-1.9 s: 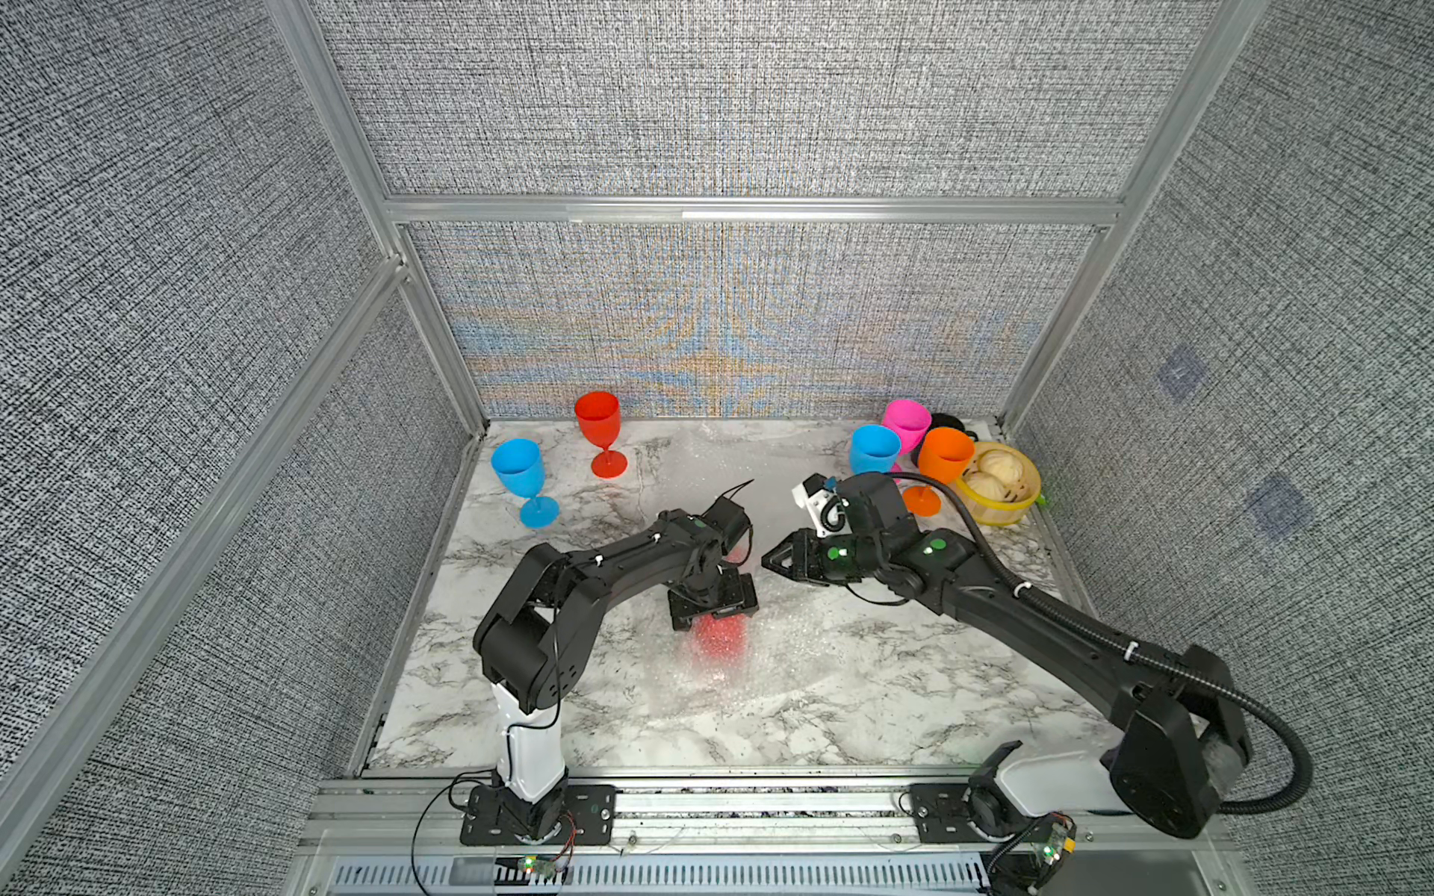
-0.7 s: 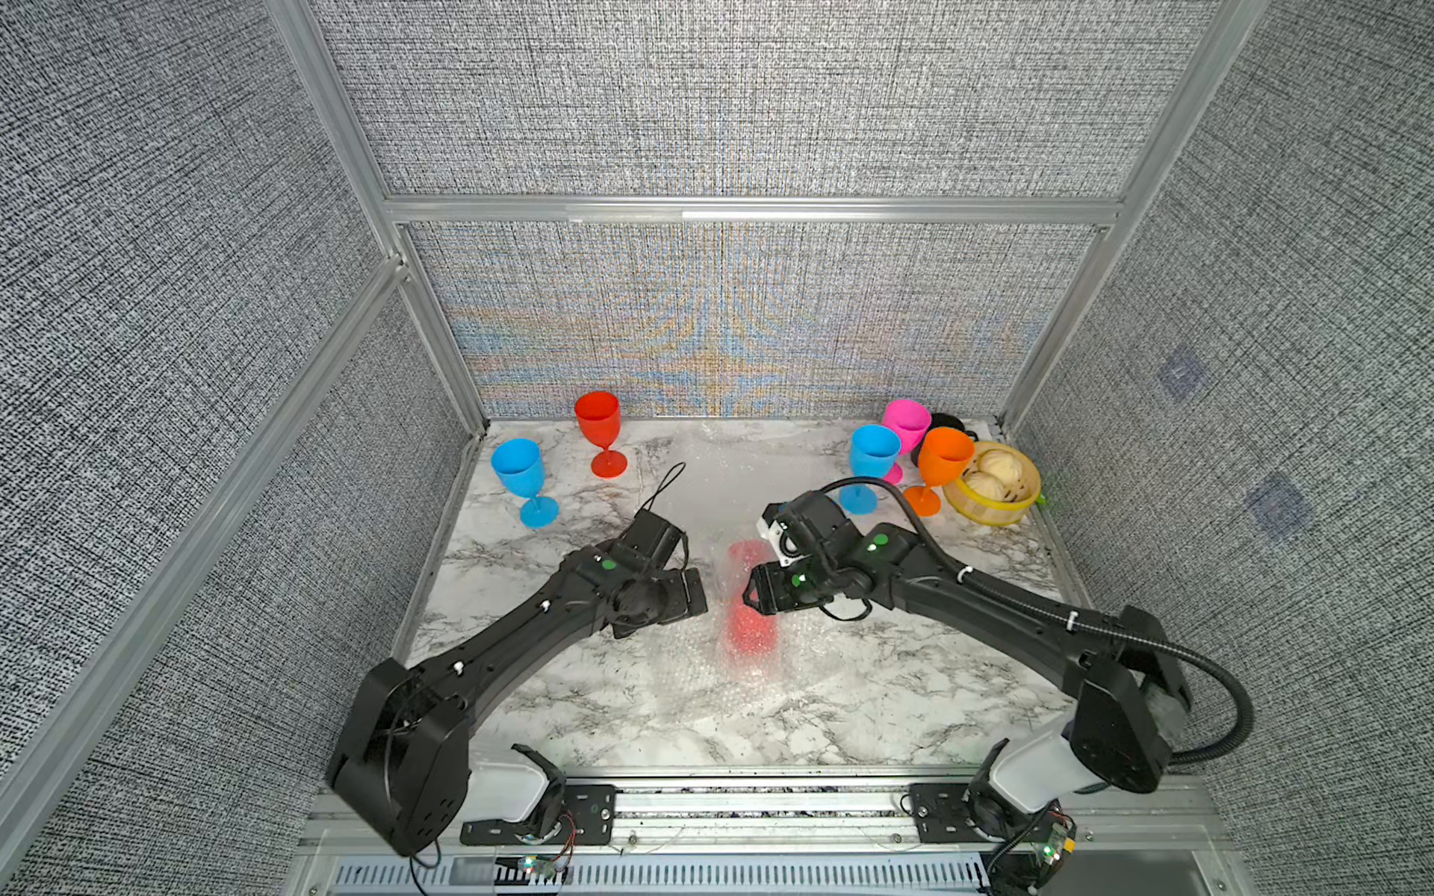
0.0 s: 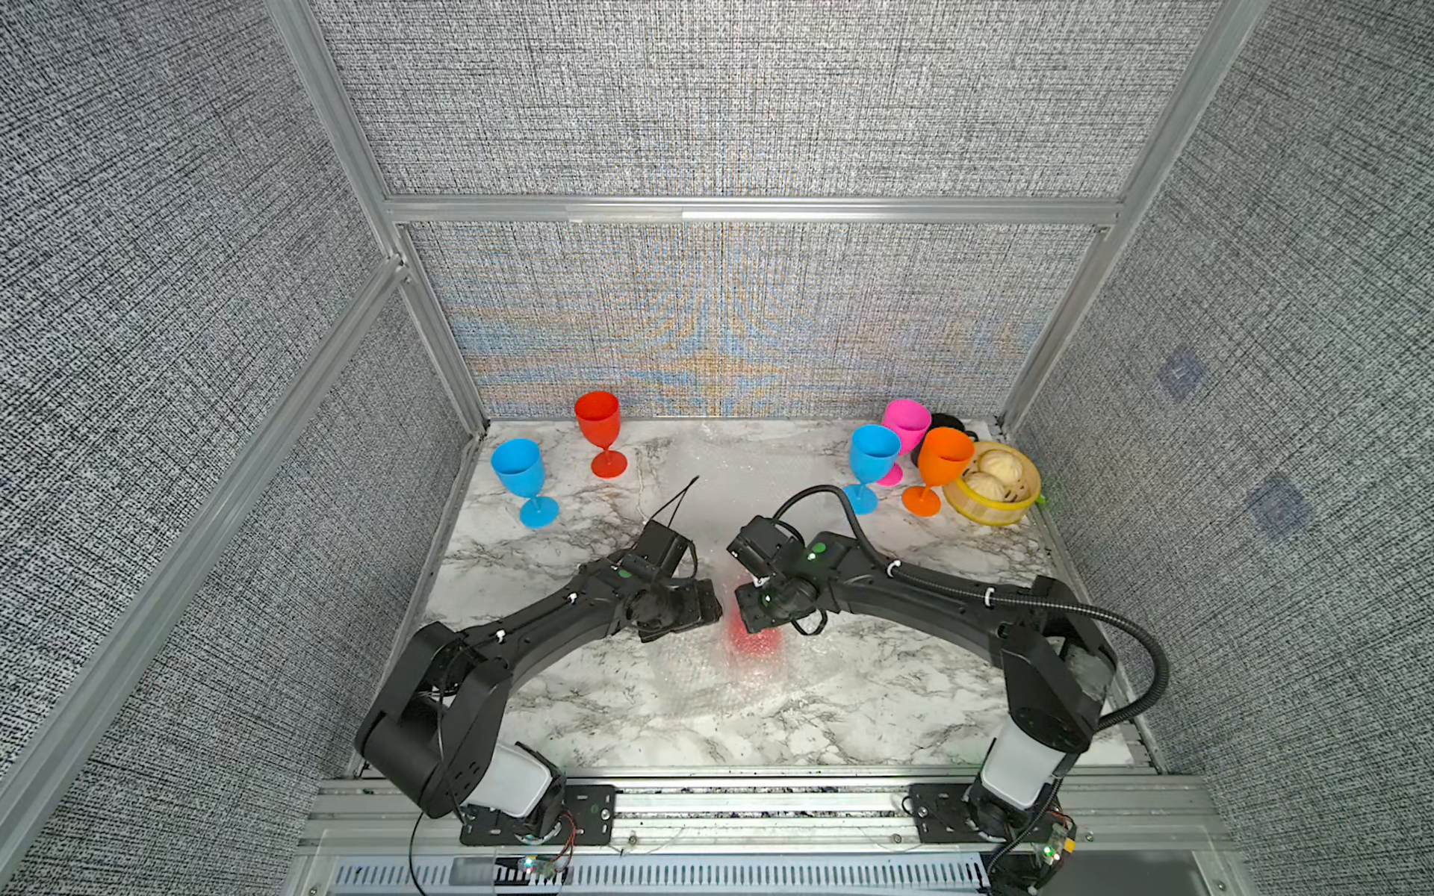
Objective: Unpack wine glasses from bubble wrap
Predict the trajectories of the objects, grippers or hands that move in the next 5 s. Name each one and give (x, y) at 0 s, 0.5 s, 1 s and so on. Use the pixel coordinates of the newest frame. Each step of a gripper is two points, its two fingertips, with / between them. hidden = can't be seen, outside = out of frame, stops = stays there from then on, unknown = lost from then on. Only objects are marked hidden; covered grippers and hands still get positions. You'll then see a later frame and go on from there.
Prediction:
robot's left gripper: (675, 626)/(720, 613) (716, 631)/(745, 627) (726, 634)/(743, 632) (713, 638)/(730, 637) (728, 628)/(732, 627) (731, 628)/(733, 628) (734, 629)/(735, 629) (724, 630)/(728, 630) (728, 628)/(730, 628) (729, 622)/(730, 622) (695, 619)/(728, 613)

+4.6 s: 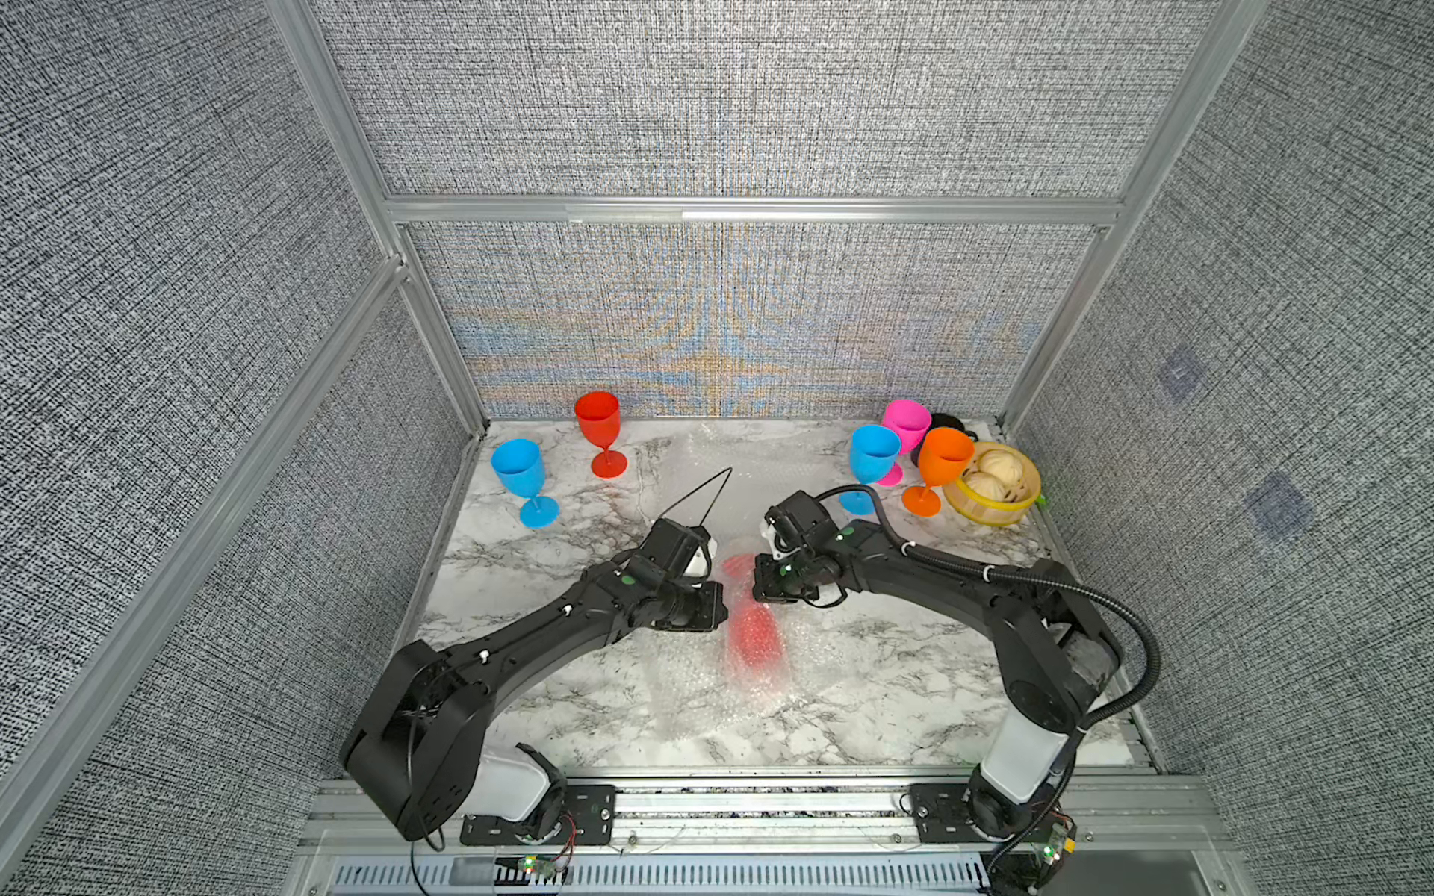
robot's right gripper: (755, 594)/(755, 594) (755, 595)/(756, 595) (752, 594)/(752, 594) (750, 594)/(751, 594) (766, 592)/(766, 592) (767, 594)/(767, 594) (765, 588)/(766, 588) (764, 591)/(765, 591) (762, 592)/(762, 592) (769, 590)/(770, 590) (788, 596)/(788, 596)

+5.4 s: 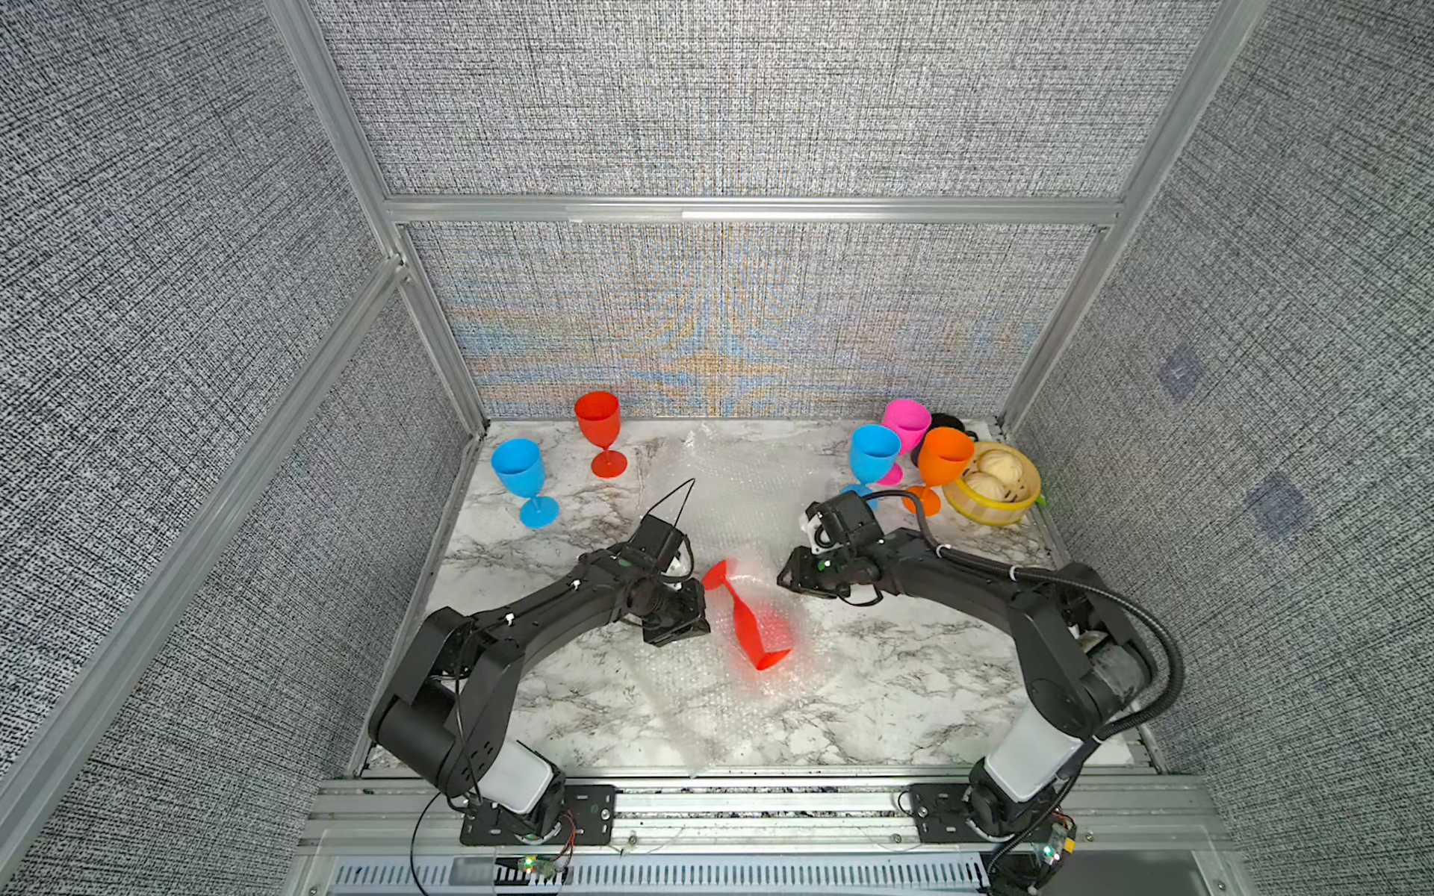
red plastic wine glass: (751, 620) (756, 617) (751, 620) (752, 619) (748, 611) (745, 602) (737, 591) (712, 567) (671, 533) (605, 484) (601, 467)
robot's left gripper: (707, 631)/(708, 630) (678, 639)/(697, 632) (679, 614)/(704, 614) (731, 615)/(779, 659) (736, 612)/(778, 657) (733, 625)/(752, 644) (730, 617)/(739, 624) (695, 580)/(697, 581) (627, 527)/(628, 527) (569, 487)/(571, 486) (560, 471)/(561, 470)
robot's right gripper: (778, 581)/(793, 584) (776, 566)/(797, 564) (776, 613)/(797, 610) (788, 604)/(805, 609) (814, 591)/(829, 601) (824, 586)/(838, 597) (824, 576)/(837, 585) (820, 573)/(832, 581) (808, 579)/(821, 585) (792, 582)/(806, 586) (793, 581)/(806, 585)

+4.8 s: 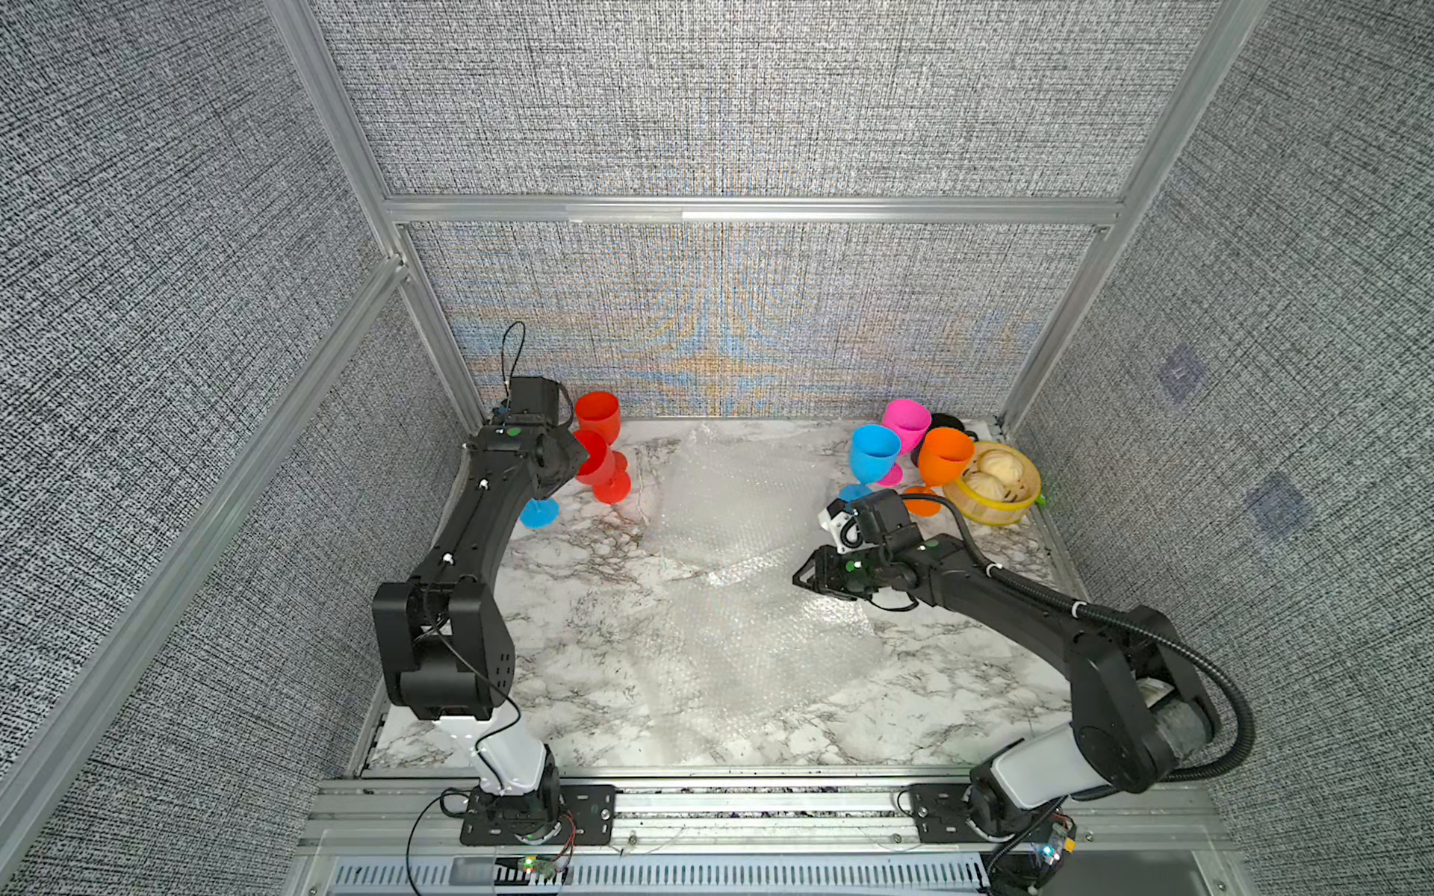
robot's left gripper: (562, 468)/(564, 467) (562, 478)/(563, 477) (560, 474)/(561, 473) (555, 477)/(556, 476) (551, 483)/(565, 472) (539, 479)/(566, 458) (512, 516)/(573, 492) (539, 553)/(597, 551) (527, 542)/(583, 536) stops
robot's right gripper: (793, 580)/(807, 584) (793, 582)/(806, 585) (794, 587)/(807, 590) (792, 588)/(806, 592) (792, 590)/(806, 593) (792, 578)/(805, 581) (800, 559)/(844, 535) (869, 561)/(926, 542) (900, 559)/(955, 555) (896, 542)/(949, 539) (895, 540)/(947, 537)

